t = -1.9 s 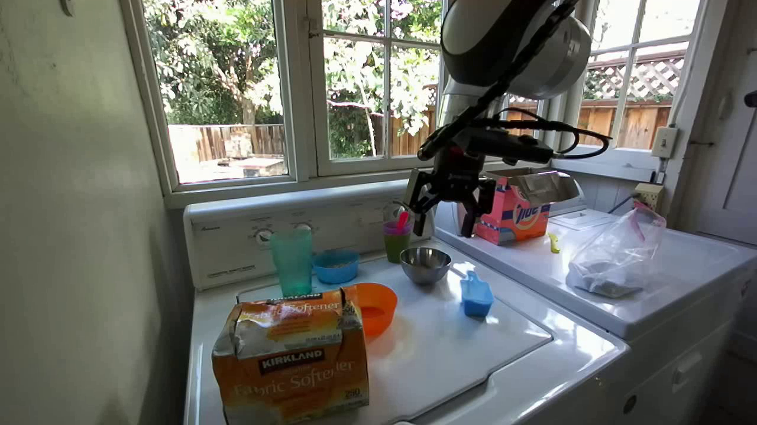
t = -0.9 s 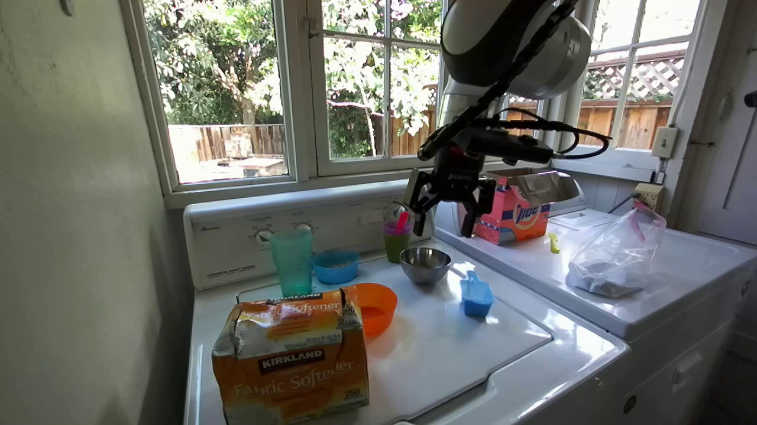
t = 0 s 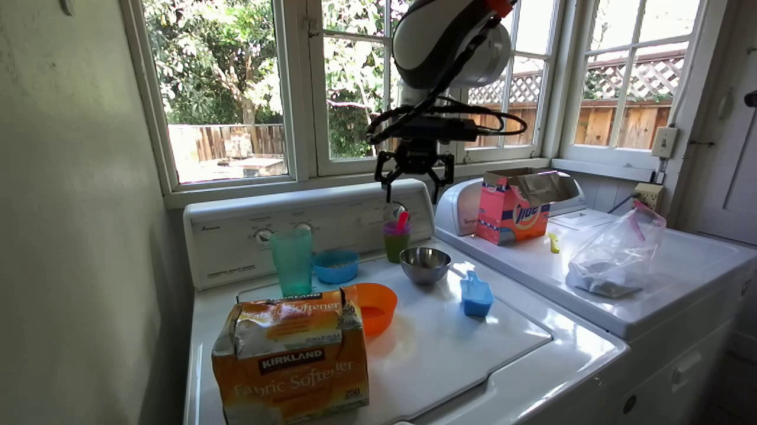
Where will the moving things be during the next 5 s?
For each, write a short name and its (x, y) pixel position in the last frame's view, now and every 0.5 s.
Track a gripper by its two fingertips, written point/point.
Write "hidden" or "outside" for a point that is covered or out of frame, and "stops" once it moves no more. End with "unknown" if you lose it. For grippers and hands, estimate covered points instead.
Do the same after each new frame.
gripper: (432, 203)/(391, 202) (417, 207)/(376, 206) (412, 207)/(371, 207) (397, 217)/(358, 219) (393, 226)/(356, 228) (389, 231)/(352, 234) (388, 245)/(354, 247) (376, 259)/(346, 260) (361, 264)/(350, 264) (356, 260)/(353, 260) (358, 258)/(357, 258)

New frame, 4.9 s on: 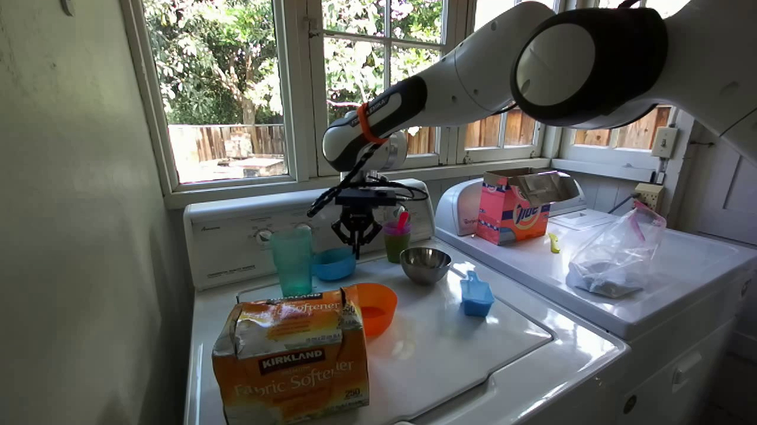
blue plastic bowl: (334, 264) (336, 255) (339, 238) (347, 219) (360, 215) (372, 212) (398, 218) (431, 234) (447, 231) (458, 223) (459, 221)
small pale food pieces: (334, 263) hidden hidden hidden hidden hidden hidden hidden hidden (459, 224) (460, 222)
gripper: (358, 258)/(356, 258) (359, 250)/(358, 250) (363, 232)/(361, 232) (372, 212)/(371, 212) (389, 213)/(387, 212) (398, 209)/(396, 209) (425, 215)/(424, 215) (459, 233)/(457, 233) (479, 221)/(477, 221) (480, 211)/(478, 211) (483, 210)/(482, 210)

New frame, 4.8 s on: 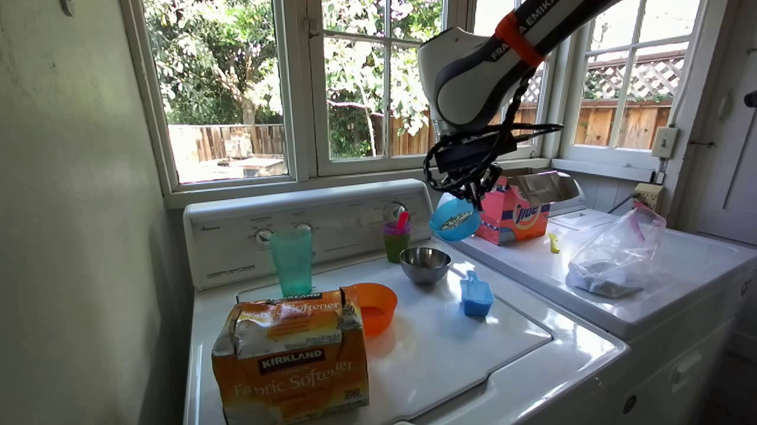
small pale food pieces: (457, 220) (463, 225) (459, 228) (453, 230) (450, 233) (449, 235) (447, 236) stops
gripper: (479, 209)/(477, 209) (485, 209)/(484, 209) (480, 206)/(479, 206) (469, 204)/(468, 205) (465, 202)/(464, 203) (461, 201)/(460, 202) (456, 201)/(455, 203) (452, 198)/(451, 200) (449, 197)/(448, 198) (446, 193)/(446, 194) (444, 191)/(443, 193)

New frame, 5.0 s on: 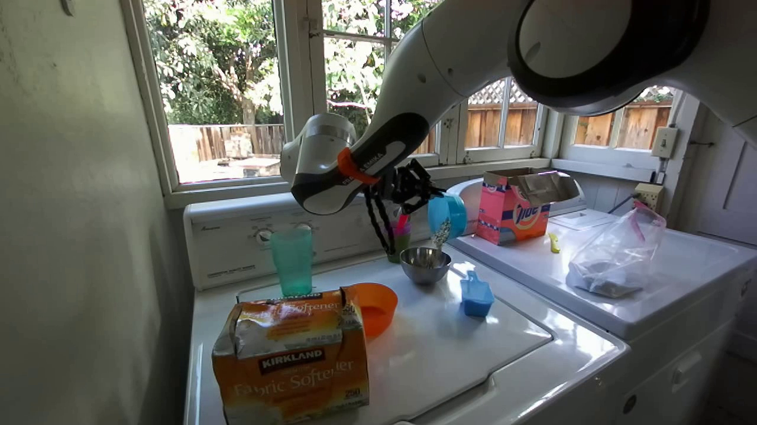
blue plastic bowl: (447, 216) (447, 215) (447, 215) (446, 218) (443, 216) (441, 211) (439, 205) (441, 204) (441, 200) stops
small pale food pieces: (441, 235) (441, 230) (441, 229) (442, 234) (441, 236) (439, 232) (436, 234) (425, 264) stops
gripper: (444, 191)/(443, 193) (443, 189)/(443, 190) (443, 189)/(443, 190) (441, 194)/(441, 195) (434, 193)/(434, 195) (430, 188)/(430, 190) (426, 184)/(426, 185) (427, 183)/(428, 184) (427, 181)/(427, 182) (425, 176)/(426, 177) (424, 174)/(424, 175)

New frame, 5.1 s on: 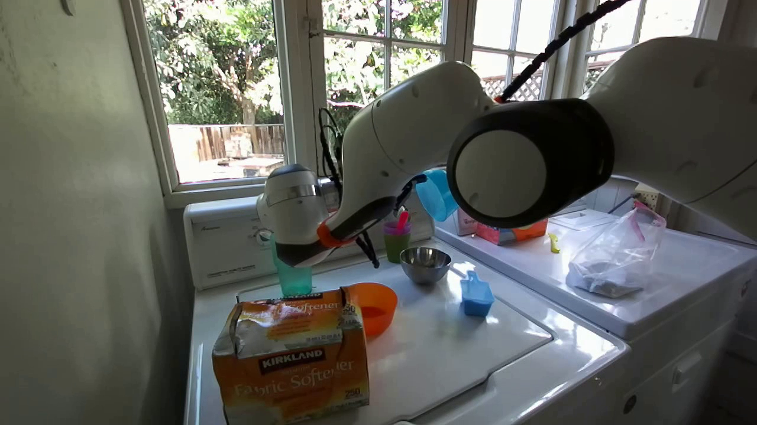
blue plastic bowl: (438, 195) (435, 200) (420, 198) (388, 208) (359, 214) (349, 228) (347, 241) (361, 240) (363, 240) (360, 249) (360, 260)
gripper: (423, 174)/(424, 175) (427, 176)/(427, 177) (419, 174)/(419, 175) (395, 184)/(394, 185) (368, 193)/(368, 194) (362, 212)/(361, 213) (357, 235)/(356, 235) (374, 229)/(373, 229) (376, 227)/(376, 227) (370, 244)/(369, 244) (370, 250)/(369, 250)

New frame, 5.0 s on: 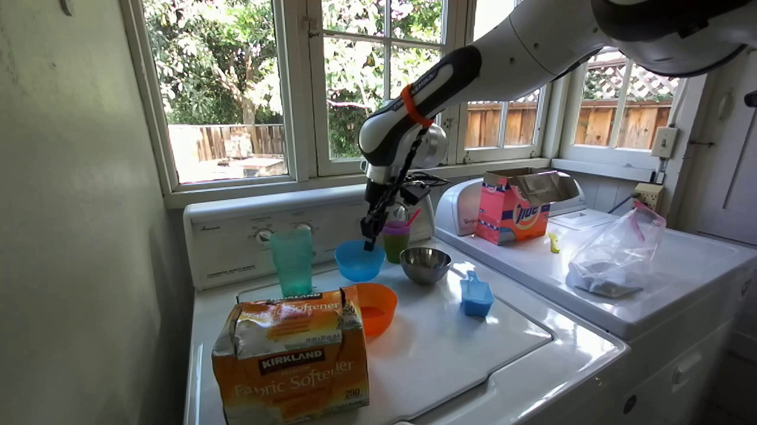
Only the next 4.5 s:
gripper: (370, 250)/(369, 250) (372, 253)/(372, 253) (370, 258)/(369, 258) (368, 258)/(364, 261) (365, 242)/(356, 252) (363, 237)/(353, 252) (369, 211)/(357, 233) (410, 200)/(392, 227) (422, 201)/(401, 227) (444, 200)/(414, 219)

